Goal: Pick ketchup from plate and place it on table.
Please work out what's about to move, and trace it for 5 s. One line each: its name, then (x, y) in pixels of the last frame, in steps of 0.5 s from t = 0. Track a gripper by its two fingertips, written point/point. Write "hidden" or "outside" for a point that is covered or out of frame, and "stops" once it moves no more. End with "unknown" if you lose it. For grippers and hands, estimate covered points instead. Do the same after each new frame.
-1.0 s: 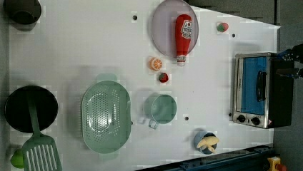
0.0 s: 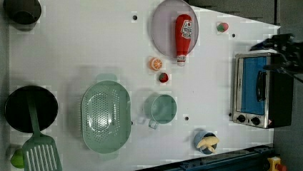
red ketchup bottle: (183, 37) (183, 37) (183, 37) (183, 37) (183, 37) (181, 33) (184, 32) (206, 29) (246, 25) (237, 60) (218, 86)
black robot gripper: (249, 50)/(263, 68) (212, 50)/(229, 60) (196, 42)/(213, 48) (184, 39)/(199, 44) (174, 36)/(188, 40) (173, 35)/(184, 37) (175, 34)/(185, 36) (196, 31)/(207, 34) (235, 26)/(248, 31) (226, 61)/(239, 65) (208, 86)/(221, 88)

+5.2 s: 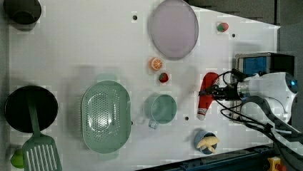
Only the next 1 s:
red ketchup bottle: (207, 94) (197, 97) (197, 97)
black robot gripper: (198, 94)/(211, 95) (197, 89)/(211, 96) (234, 72)/(250, 86)

